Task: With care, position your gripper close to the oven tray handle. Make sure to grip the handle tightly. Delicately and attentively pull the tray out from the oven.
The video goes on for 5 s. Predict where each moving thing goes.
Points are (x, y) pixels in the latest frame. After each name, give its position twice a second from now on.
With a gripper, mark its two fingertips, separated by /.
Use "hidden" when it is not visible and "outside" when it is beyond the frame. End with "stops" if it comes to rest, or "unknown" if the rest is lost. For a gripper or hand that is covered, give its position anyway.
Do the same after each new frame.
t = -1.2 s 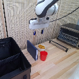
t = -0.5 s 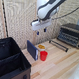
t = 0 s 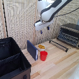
gripper: (48, 30)/(42, 33) (52, 28)/(46, 32) (56, 29)/(51, 33) (58, 30)/(53, 35) (58, 32)/(54, 37) (59, 34)/(55, 39) (62, 33)/(59, 38) (67, 33)/(63, 38) (70, 34)/(66, 38) (71, 34)/(67, 39) (71, 36)/(70, 38)

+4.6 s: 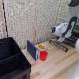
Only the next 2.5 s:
dark metal oven tray: (74, 36) (74, 36) (72, 36) (71, 37) (69, 38) (68, 38)
gripper: (71, 35)/(68, 39) (71, 37)/(70, 38) (70, 37)/(70, 37) (67, 38)/(67, 38) (63, 40)/(63, 40) (62, 40)/(61, 42)

